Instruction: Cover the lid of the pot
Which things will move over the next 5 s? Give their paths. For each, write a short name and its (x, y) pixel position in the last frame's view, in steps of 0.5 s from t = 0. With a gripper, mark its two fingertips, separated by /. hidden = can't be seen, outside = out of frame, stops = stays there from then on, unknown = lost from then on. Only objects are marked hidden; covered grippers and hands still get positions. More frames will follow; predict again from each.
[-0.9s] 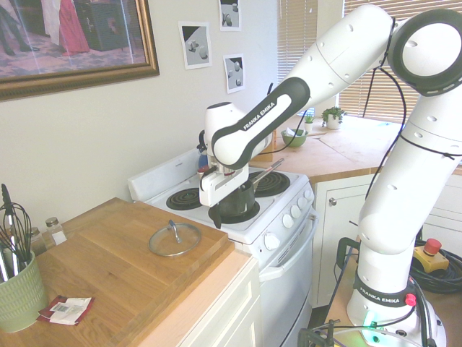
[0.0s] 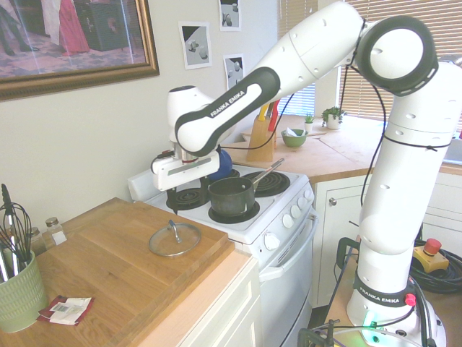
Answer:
glass pot lid: (175, 239) (175, 239) (175, 239) (176, 239) (177, 238) (179, 238) (177, 225) (195, 188) (214, 181) (232, 183) (233, 183)
robot gripper: (176, 215)/(206, 202) (169, 228)/(197, 217) (167, 234)/(195, 222) (170, 234)/(193, 225) (174, 234)/(188, 228) (178, 234)/(184, 231) (175, 221)/(180, 219) (192, 181)/(197, 180) (211, 175)/(216, 173) (230, 178)/(234, 175) (229, 179)/(234, 177)

